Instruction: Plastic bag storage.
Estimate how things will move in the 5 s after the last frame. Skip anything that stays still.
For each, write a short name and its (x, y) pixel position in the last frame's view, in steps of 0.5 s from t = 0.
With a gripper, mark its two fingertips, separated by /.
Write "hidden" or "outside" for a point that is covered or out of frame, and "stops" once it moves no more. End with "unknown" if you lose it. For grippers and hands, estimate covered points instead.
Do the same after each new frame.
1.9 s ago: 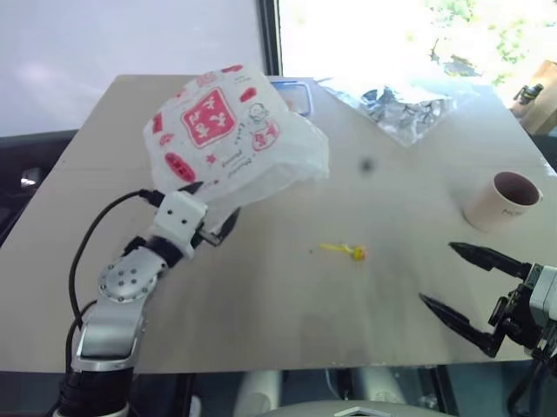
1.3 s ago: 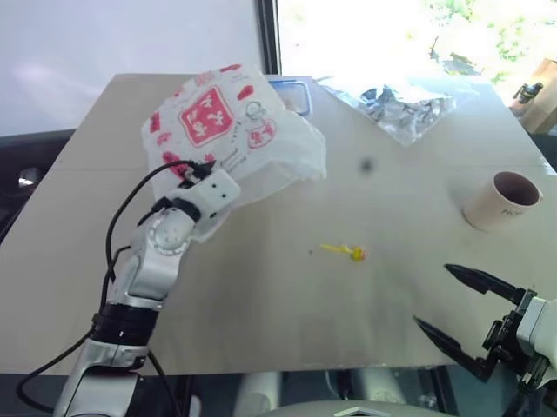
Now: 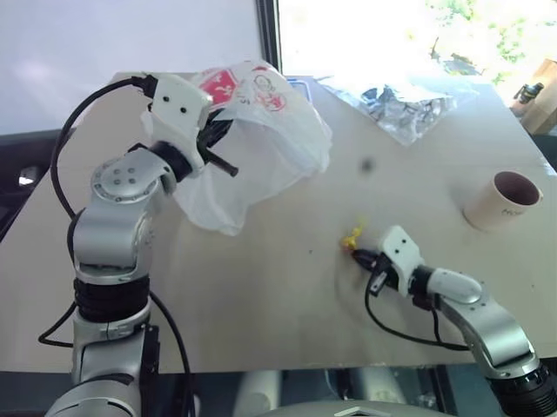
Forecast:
white plastic bag with red print: (242, 143) (246, 147) (247, 149) (248, 149) (264, 152) (289, 163) (296, 181) (304, 179) (307, 171) (310, 168) (311, 168)
yellow lollipop: (352, 237) (359, 239) (356, 242) (348, 234) (339, 203) (332, 178) (301, 180) hidden hidden hidden hidden
pink mug: (500, 200) (500, 200) (500, 200) (500, 200) (500, 200) (500, 200) (500, 200) (500, 200) (501, 199) (500, 195) (457, 182)
left gripper: (225, 109)/(233, 120) (234, 106)/(246, 119) (229, 110)/(240, 123) (230, 110)/(242, 123) (258, 117)/(267, 127) (296, 132)/(299, 136) (300, 139)/(302, 141) (292, 137)/(294, 139) (287, 126)/(288, 129) (294, 107)/(296, 110) (293, 109)/(295, 112)
right gripper: (351, 254)/(355, 249) (342, 251)/(349, 237) (339, 254)/(348, 234) (334, 242)/(340, 227) (324, 209)/(330, 196) (316, 183)/(322, 171) (287, 185)/(293, 172) (307, 183)/(327, 151) (378, 184)/(412, 134) (478, 217)/(510, 186) (434, 197)/(466, 169)

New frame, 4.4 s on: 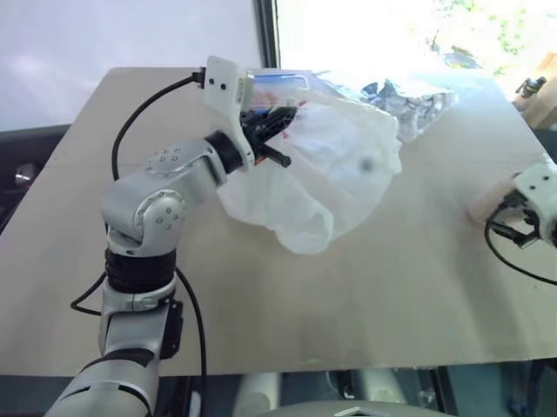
pink mug: (503, 197) (489, 186) (331, 168) (283, 156) (286, 152) (285, 154) (285, 157) (281, 161) (286, 157) (284, 158) (283, 161)
left gripper: (295, 107)/(297, 109) (291, 108)/(292, 110) (305, 116)/(306, 118) (294, 119)/(296, 122) (291, 116)/(292, 119) (296, 111)/(297, 114) (293, 138)/(295, 142) (268, 217)/(274, 225) (309, 218)/(316, 238) (324, 145)/(322, 168) (284, 146)/(284, 158)
right gripper: (481, 222)/(513, 189) (464, 201)/(496, 173) (313, 181)/(346, 151) (275, 165)/(296, 136) (325, 167)/(358, 124) (369, 162)/(401, 146) (386, 149)/(394, 146) (393, 144)/(399, 141) (388, 145)/(395, 141) (381, 146)/(388, 142) (378, 145)/(385, 142)

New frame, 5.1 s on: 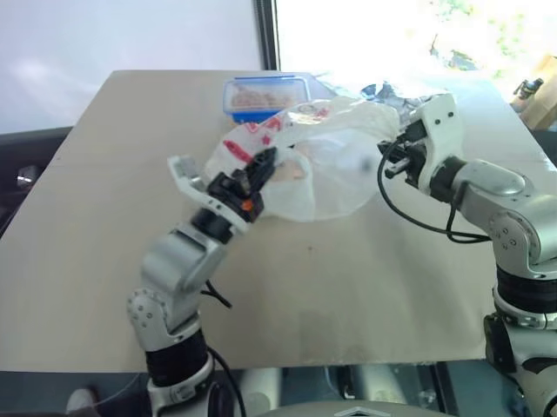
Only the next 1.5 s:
white plastic bag with red print: (308, 159) (308, 73) (356, 88) (350, 162)
left gripper: (276, 147)/(277, 156) outside outside (260, 181)/(263, 183)
right gripper: (378, 145)/(385, 142) outside outside (433, 214)/(438, 215)

